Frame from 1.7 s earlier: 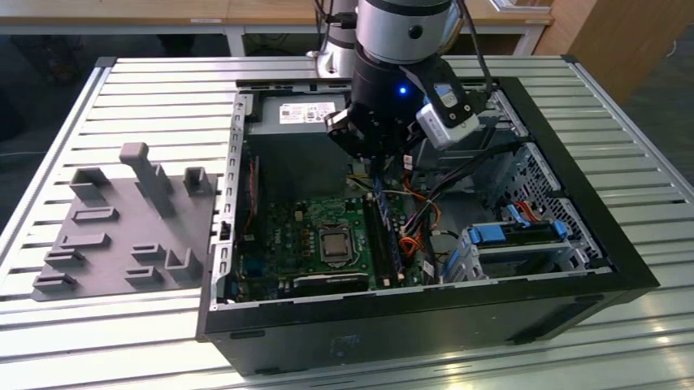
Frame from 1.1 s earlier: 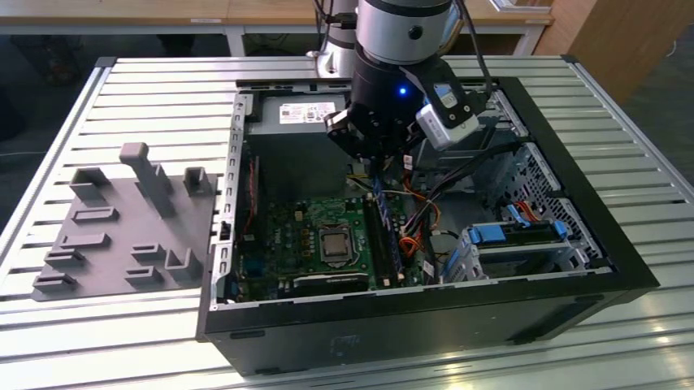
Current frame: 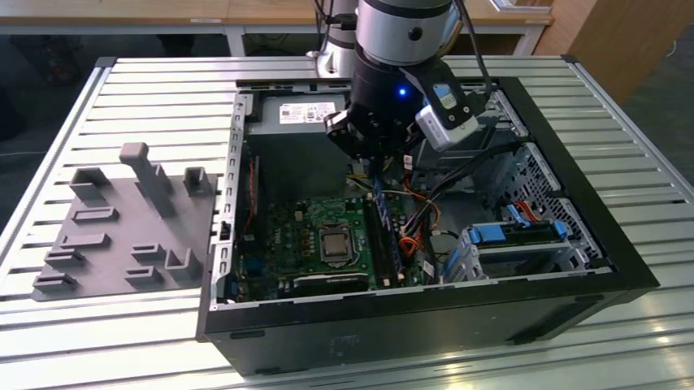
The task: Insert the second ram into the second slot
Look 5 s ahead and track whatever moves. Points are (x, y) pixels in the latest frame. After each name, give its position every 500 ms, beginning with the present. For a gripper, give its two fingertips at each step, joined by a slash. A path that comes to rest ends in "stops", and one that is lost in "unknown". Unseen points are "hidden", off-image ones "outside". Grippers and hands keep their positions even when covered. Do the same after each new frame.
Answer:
gripper: (376, 174)/(373, 174) (376, 174)/(373, 174) (375, 175)/(373, 175) (375, 176)/(372, 176) (374, 180)/(371, 180) (374, 181)/(371, 181) (373, 182)/(371, 182) (373, 183)/(371, 184) stops

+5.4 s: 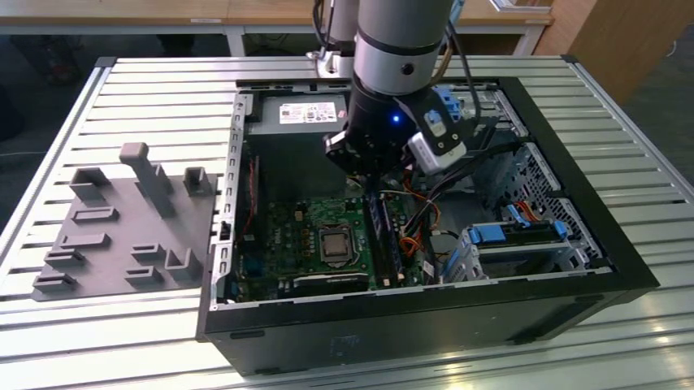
gripper: (372, 189)/(370, 189) (372, 191)/(370, 191) (372, 191)/(369, 192) (372, 192)/(369, 192) (372, 192)/(369, 192) (371, 192)/(369, 192) (370, 193)/(368, 194) (370, 194)/(368, 194) (371, 197)/(369, 198) (372, 202)/(370, 202) (373, 204)/(371, 204)

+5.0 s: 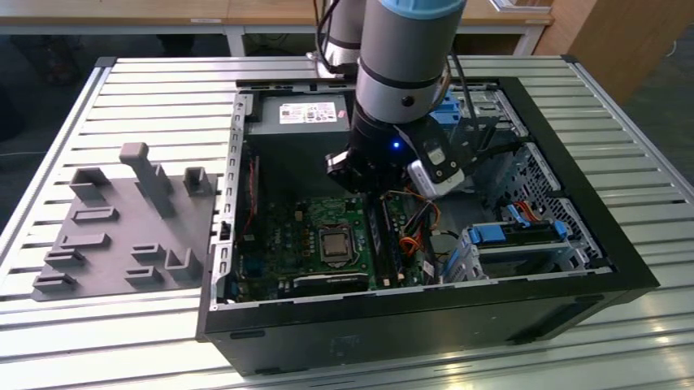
gripper: (373, 204)/(371, 204) (374, 207)/(372, 207) (374, 211)/(372, 211) (377, 212)/(374, 212) (377, 215)/(374, 215) (377, 217)/(375, 217) stops

